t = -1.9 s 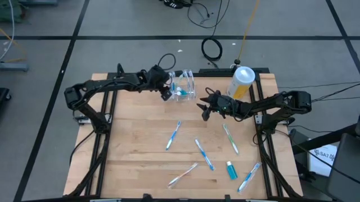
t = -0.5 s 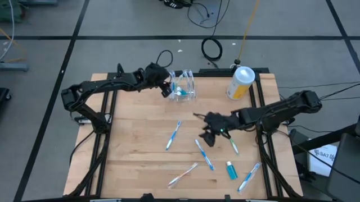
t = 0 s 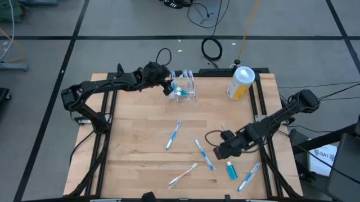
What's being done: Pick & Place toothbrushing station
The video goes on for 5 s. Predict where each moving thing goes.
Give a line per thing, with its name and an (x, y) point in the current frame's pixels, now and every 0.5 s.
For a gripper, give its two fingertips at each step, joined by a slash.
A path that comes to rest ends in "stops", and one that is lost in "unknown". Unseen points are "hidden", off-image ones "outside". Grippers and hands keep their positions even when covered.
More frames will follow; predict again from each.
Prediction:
teal mouthwash bottle: (231, 171) (231, 171) (231, 171) (221, 163) (207, 134) (193, 95) (184, 88) (184, 90) (185, 91) (186, 92) (186, 94)
robot's left gripper: (169, 73)/(173, 79) (169, 72)/(173, 79) (169, 73)/(173, 79) (169, 72)/(173, 79) (170, 71)/(174, 78) (158, 62)/(164, 68) (156, 64)/(162, 70) stops
robot's right gripper: (221, 157)/(228, 155) (227, 163)/(234, 161) (228, 166)/(233, 164) (224, 162)/(226, 161) (205, 130)/(207, 128) (192, 94)/(193, 91) (184, 85)/(185, 82) (183, 87)/(184, 84) (184, 89)/(185, 86) (185, 90)/(186, 87) (185, 88)/(188, 82)

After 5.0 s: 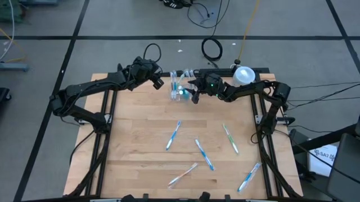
green toothbrush: (231, 139) (231, 139) (231, 139) (231, 139) (231, 139) (231, 138) (216, 130) (205, 113) (202, 92) (199, 80) (198, 81)
robot's left gripper: (154, 65)/(160, 71) (154, 65)/(160, 71) (154, 66)/(160, 72) (158, 69)/(163, 75) (159, 66)/(164, 73) (159, 66)/(165, 72) (159, 66)/(165, 72) (159, 67)/(164, 73) stops
robot's right gripper: (185, 88)/(188, 82) (185, 107)/(185, 100) (211, 121)/(215, 116) (227, 127)/(232, 123) (226, 135)/(231, 131) (229, 132)/(230, 132) (210, 127)/(210, 127) (200, 107)/(200, 107) (199, 83)/(199, 83) (199, 77)/(199, 77) (199, 79)/(199, 79)

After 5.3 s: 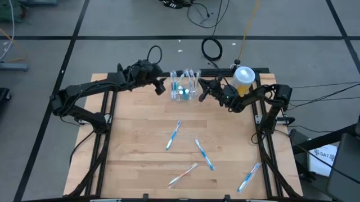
robot's left gripper: (162, 71)/(167, 78) (171, 81)/(173, 89) (179, 86)/(181, 93) (181, 96)/(181, 97) (182, 98)/(182, 98) (181, 92)/(181, 92) (182, 91)/(182, 91) (180, 87)/(180, 87) (177, 87)/(177, 88) (171, 105)/(171, 105) (172, 121)/(173, 124)
robot's right gripper: (198, 80)/(199, 79) (196, 82)/(200, 78) (196, 82)/(200, 78) (196, 82)/(200, 78) (196, 82)/(200, 78) (196, 82)/(200, 78) (196, 82)/(200, 78) (196, 82)/(200, 78) (194, 87)/(197, 83) (196, 90)/(199, 84) (195, 99)/(197, 94)

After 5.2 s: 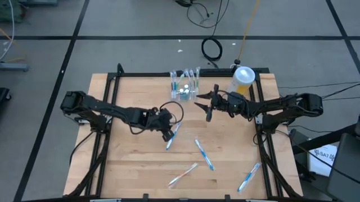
blue toothbrush: (173, 135) (173, 135) (173, 135) (174, 135) (174, 134) (174, 134) (175, 129) (177, 122) (177, 107) (175, 86) (174, 79)
robot's left gripper: (170, 121)/(173, 125) (171, 123)/(174, 126) (177, 126)/(179, 128) (177, 125)/(179, 127) (177, 123)/(180, 126) (178, 124)/(180, 126) (180, 125)/(180, 125) (182, 119)/(182, 119) (180, 104)/(180, 104) (179, 79)/(179, 79) (175, 68)/(175, 68)

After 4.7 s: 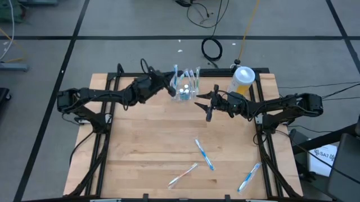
blue toothbrush: (174, 77) (174, 80) (174, 82) (173, 84) (172, 85) stops
robot's left gripper: (175, 72)/(175, 72) (177, 70)/(177, 70) (177, 75)/(177, 75) (173, 82)/(173, 82) (171, 86)/(172, 86) (168, 85)/(170, 88) (166, 84)/(172, 89) (171, 90)/(176, 95) (169, 100)/(172, 108) (167, 107)/(168, 115) (169, 109)/(169, 117)
robot's right gripper: (195, 102)/(197, 96) (195, 102)/(196, 96) (195, 101)/(197, 95) (195, 101)/(197, 95) (195, 101)/(197, 95) (195, 101)/(197, 95) (195, 101)/(197, 95) (195, 101)/(197, 95) (195, 101)/(197, 95) (193, 114)/(194, 107) (201, 125)/(203, 119)

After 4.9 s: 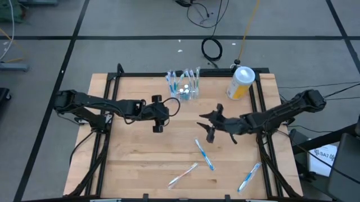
blue toothbrush: (249, 177) (249, 177) (249, 177) (249, 177) (249, 177) (247, 177) (240, 170) (233, 163) (223, 149) (210, 125) (204, 113)
robot's left gripper: (169, 109)/(169, 117) (170, 98)/(172, 105) (170, 85)/(172, 93) (174, 89)/(175, 97) (174, 89)/(175, 97) (174, 89)/(175, 97) (174, 89)/(175, 97) (174, 89)/(175, 97) (174, 89)/(175, 97) (171, 94)/(172, 101) (161, 89)/(164, 96)
robot's right gripper: (198, 122)/(200, 116) (215, 146)/(218, 143) (233, 170)/(239, 170) (238, 179)/(244, 178) (247, 182)/(253, 181) (243, 179)/(248, 177) (241, 174)/(241, 174) (236, 171)/(236, 171) (222, 150)/(222, 150) (211, 123)/(211, 123) (200, 102)/(201, 102)

